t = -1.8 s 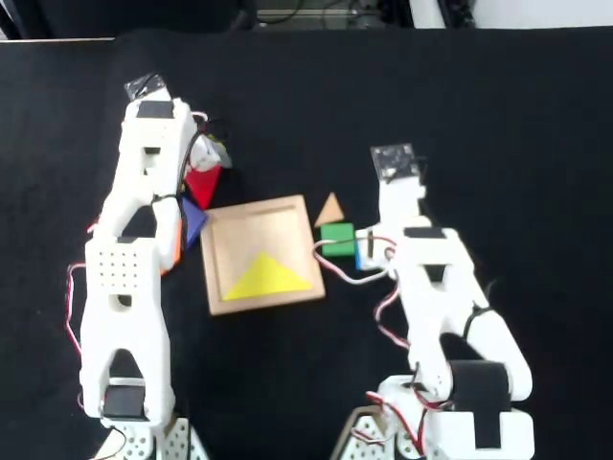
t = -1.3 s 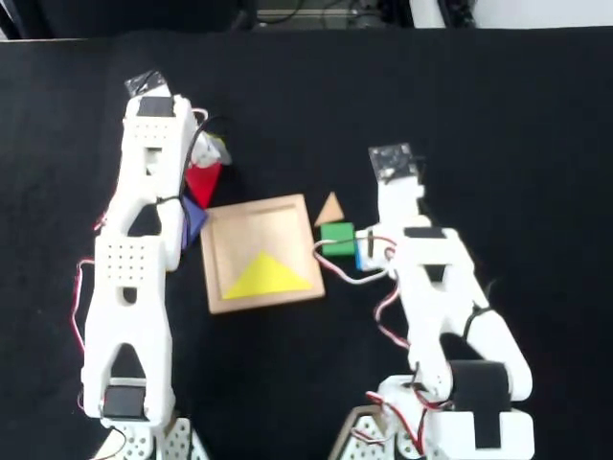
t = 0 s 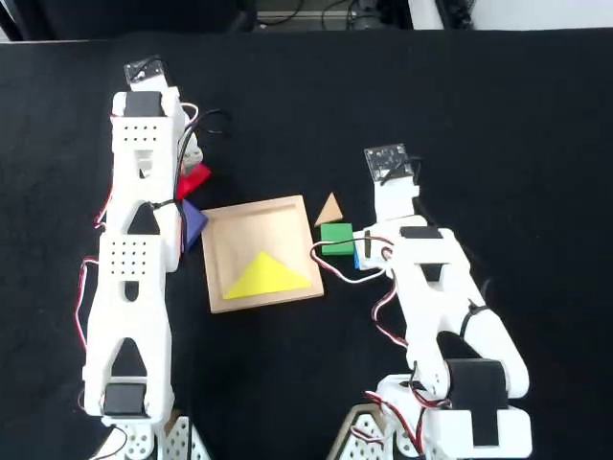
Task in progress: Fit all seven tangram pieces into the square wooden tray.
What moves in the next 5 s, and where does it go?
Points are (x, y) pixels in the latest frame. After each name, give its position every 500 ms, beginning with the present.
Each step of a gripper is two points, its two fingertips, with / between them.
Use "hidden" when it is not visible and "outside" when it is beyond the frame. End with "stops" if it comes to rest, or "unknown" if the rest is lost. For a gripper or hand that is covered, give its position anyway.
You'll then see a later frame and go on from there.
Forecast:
red triangle: (186, 177) (184, 179) (181, 180) (181, 180) (181, 180) (180, 181) (180, 182) (179, 183) (179, 183) (180, 184) (182, 190)
purple triangle: (191, 222) (191, 222) (191, 222) (191, 222) (191, 222) (191, 222) (191, 222) (191, 222) (191, 222) (191, 226) (191, 243)
left gripper: (199, 161)/(165, 172) (204, 164)/(161, 172) (208, 168)/(157, 172) (205, 172)/(151, 172) (208, 170)/(152, 169) (209, 178)/(153, 171) (210, 188)/(153, 173) (211, 196)/(153, 175) (212, 193)/(153, 176) (212, 190)/(155, 176) (211, 185)/(166, 177)

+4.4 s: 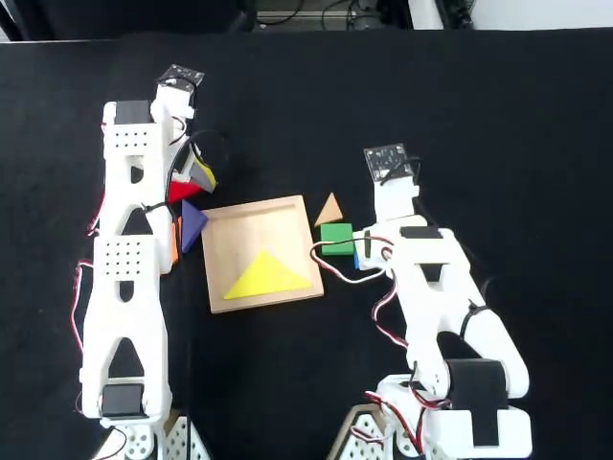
red triangle: (179, 183) (181, 189) (175, 191) (172, 191) (172, 191) (173, 190) (174, 188) (172, 184) (164, 172) (159, 152) (171, 182)
purple triangle: (191, 222) (191, 239) (191, 246) stops
left gripper: (213, 191)/(153, 176) (211, 186)/(163, 177) (188, 173)/(139, 159) (171, 203)/(124, 171) (175, 229)/(130, 186) (192, 231)/(149, 188) (190, 224)/(156, 184) (183, 216)/(158, 181) (164, 197)/(150, 170) (161, 160)/(147, 150) (181, 173)/(161, 173)

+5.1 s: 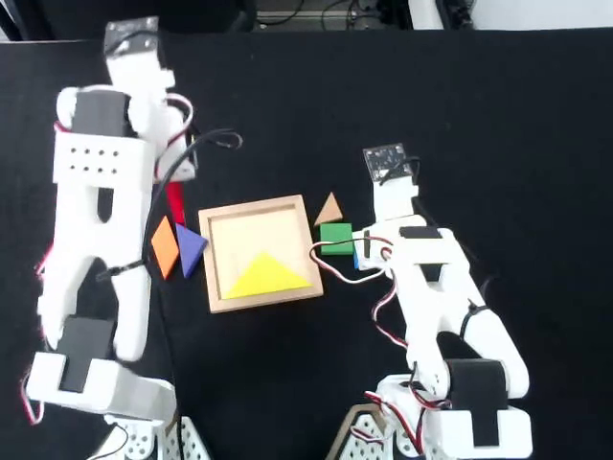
red triangle: (173, 190) (203, 230) (216, 252) (216, 262) (217, 266) (219, 264) (223, 263) (228, 262) (228, 262) (223, 269) (216, 279)
square wooden tray: (262, 254) (262, 254) (262, 254) (262, 254) (262, 254) (262, 254) (262, 254) (262, 254) (262, 254) (256, 262) (247, 273)
yellow triangle: (265, 279) (265, 279) (265, 279) (265, 279) (265, 279) (265, 279) (265, 279) (265, 279) (265, 279) (261, 287) (254, 298)
left gripper: (184, 178)/(164, 180) (214, 217)/(194, 221) (227, 238)/(206, 242) (227, 247)/(205, 250) (235, 244)/(204, 250) (247, 233)/(204, 245) (264, 229)/(211, 241) (285, 234)/(230, 240) (292, 244)/(244, 243) (273, 260)/(243, 251) (232, 261)/(205, 257)

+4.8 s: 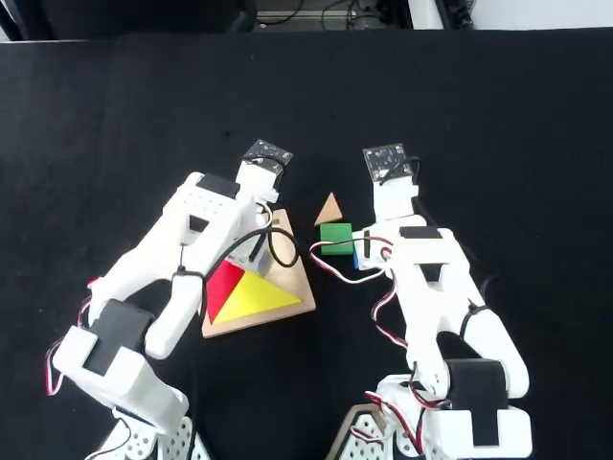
orange parallelogram: hidden hidden (163, 248) (163, 248) (163, 248) hidden hidden (163, 248) (163, 247) (163, 245) (156, 263)
left gripper: (255, 268)/(233, 257) (198, 251)/(164, 257) (141, 233)/(96, 257) (159, 254)/(118, 278) (184, 246)/(138, 265) (200, 232)/(153, 253) (194, 231)/(149, 253) (175, 230)/(133, 254) (172, 228)/(134, 252) (173, 227)/(144, 249) (170, 237)/(140, 252)

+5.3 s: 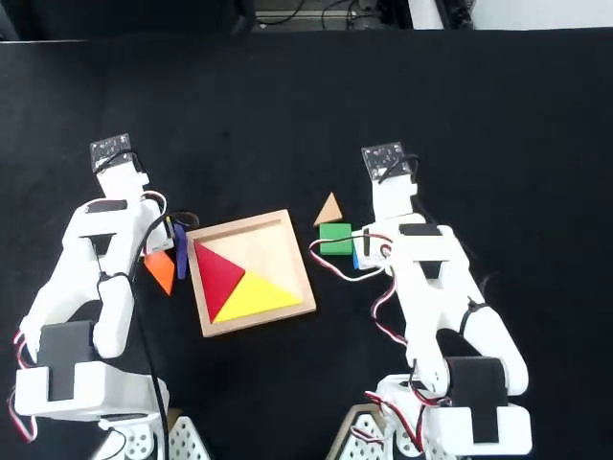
orange parallelogram: (158, 265) (158, 265) (158, 265) (158, 265) (147, 266) (141, 269) (140, 270) (134, 269) (132, 256) (130, 245) (133, 245)
left gripper: (172, 240)/(142, 254) (178, 230)/(129, 249) (171, 252)/(129, 280) (173, 257)/(131, 287) (168, 253)/(129, 286) (153, 246)/(117, 281) (151, 250)/(114, 283) (153, 253)/(117, 283) (152, 246)/(114, 263) (149, 240)/(108, 246) (140, 234)/(91, 239)

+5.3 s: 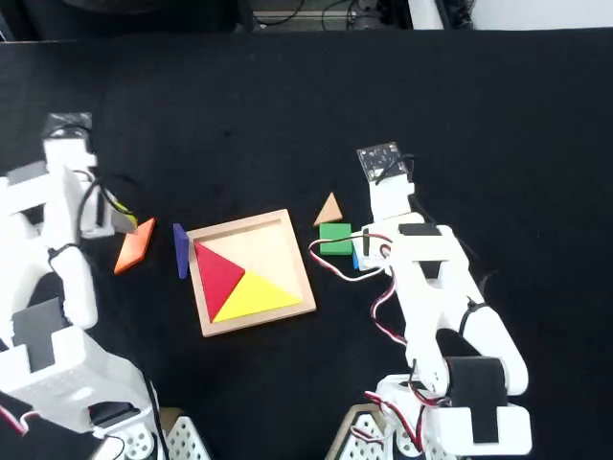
orange parallelogram: (135, 245) (135, 245) (134, 245) (133, 245) (132, 245) (131, 245) (127, 248) (120, 252) (127, 257) (127, 255) (126, 249)
left gripper: (135, 230)/(81, 235) (141, 242)/(89, 242) (145, 245)/(93, 244) (146, 246)/(93, 244) (149, 248)/(95, 243) (144, 241)/(92, 238) (144, 243)/(93, 240) (148, 249)/(98, 243) (127, 240)/(77, 238) (134, 256)/(84, 259) (146, 249)/(101, 259)

